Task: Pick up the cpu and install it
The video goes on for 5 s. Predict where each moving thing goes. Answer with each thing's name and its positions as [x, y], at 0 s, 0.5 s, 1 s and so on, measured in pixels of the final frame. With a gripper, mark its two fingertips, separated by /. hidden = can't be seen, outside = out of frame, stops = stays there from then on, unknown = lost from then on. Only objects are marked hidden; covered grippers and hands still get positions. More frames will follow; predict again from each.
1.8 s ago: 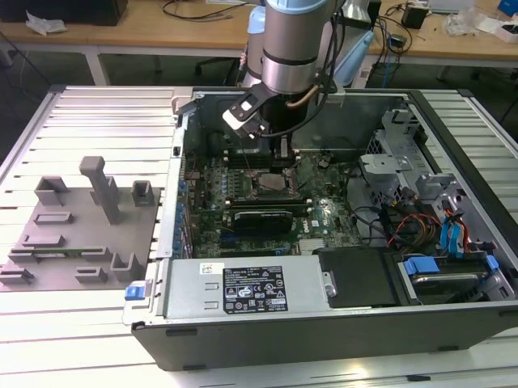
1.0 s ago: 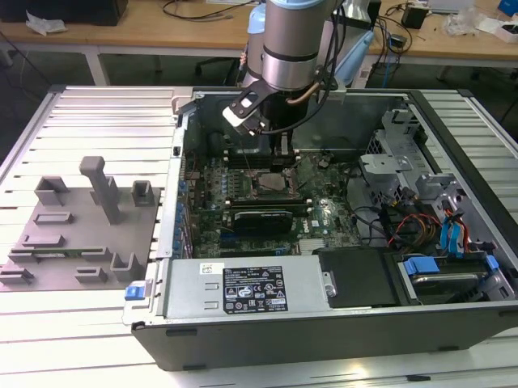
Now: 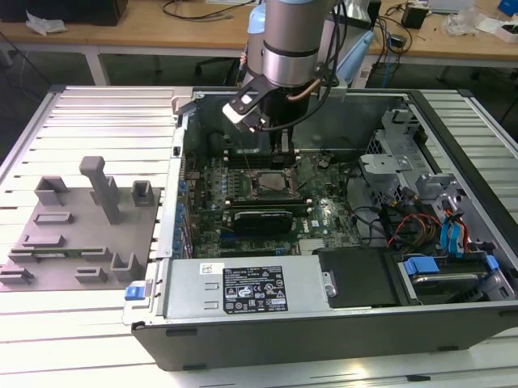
gripper: [275, 169]/[275, 169] [276, 167]/[276, 167] [276, 165]/[276, 164] [276, 162]/[276, 162] [277, 158]/[277, 158] [277, 155]/[277, 155] [278, 151]/[278, 151] [279, 147]/[278, 147] [279, 146]/[279, 146] [281, 146]/[281, 146] [286, 146]/[286, 146]

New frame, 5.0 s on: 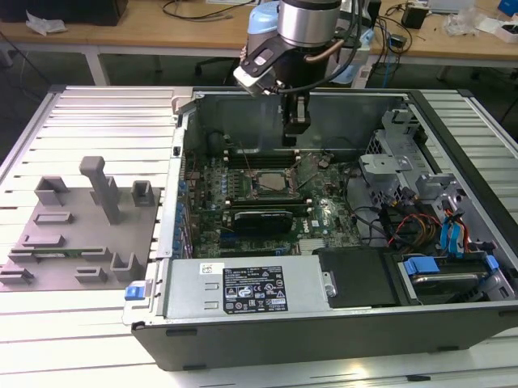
gripper: [286, 146]/[286, 146] [293, 146]/[293, 145] [302, 146]/[301, 145] [311, 146]/[311, 145] [319, 146]/[319, 145] [323, 146]/[323, 145] [325, 147]/[325, 147] [327, 150]/[327, 150] [328, 153]/[328, 153] [327, 158]/[327, 158] [328, 163]/[328, 163]

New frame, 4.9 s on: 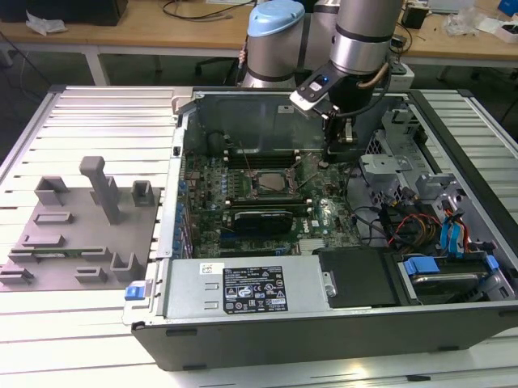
metal CPU socket load plate: [306, 171] [306, 171] [306, 171] [306, 171] [303, 171] [299, 171] [294, 171] [290, 171] [273, 181] stops
gripper: [328, 162]/[328, 162] [326, 166]/[326, 166] [325, 168]/[325, 168] [324, 168]/[324, 168] [324, 168]/[324, 168] [314, 168]/[314, 168] [306, 169]/[306, 168] [298, 169]/[298, 168] [297, 169]/[297, 168] [293, 169]/[293, 169] [290, 170]/[290, 170]

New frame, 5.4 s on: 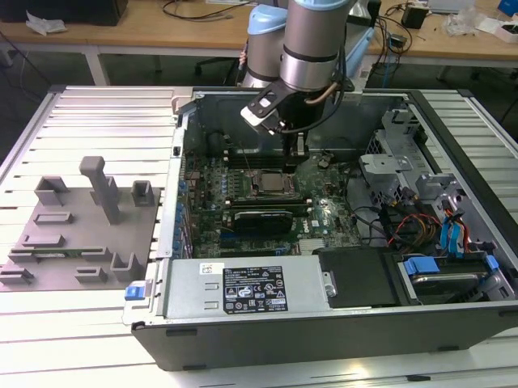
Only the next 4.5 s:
gripper: [287, 173]/[287, 173] [283, 174]/[283, 174] stops

